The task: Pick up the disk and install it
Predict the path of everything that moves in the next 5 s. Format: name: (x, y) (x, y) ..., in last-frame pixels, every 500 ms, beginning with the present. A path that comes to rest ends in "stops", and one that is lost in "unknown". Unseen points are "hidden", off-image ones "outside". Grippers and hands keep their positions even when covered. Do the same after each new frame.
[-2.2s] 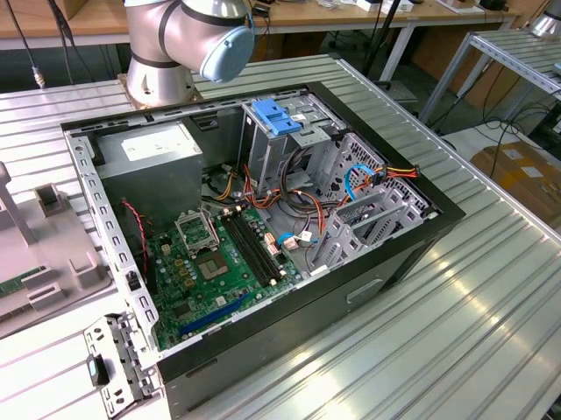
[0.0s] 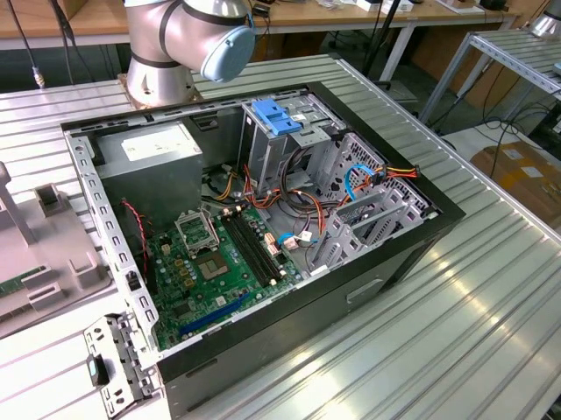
hard disk in blue caddy: hidden hidden hidden hidden hidden hidden (2, 74) (3, 70) (5, 66) (6, 62) (8, 58)

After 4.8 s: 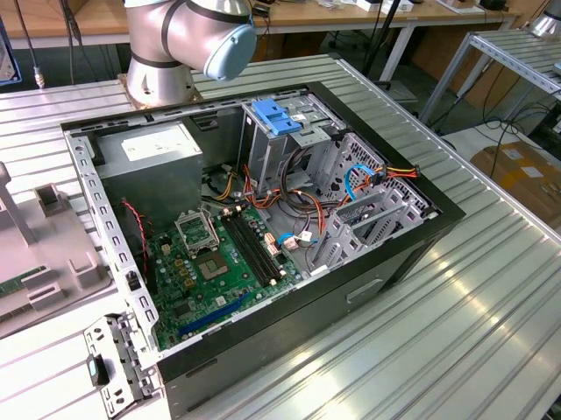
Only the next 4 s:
hard disk in blue caddy: (7, 60) (9, 57) (11, 54) (13, 51) (16, 49) (18, 49) (21, 50) (24, 50) (26, 51)

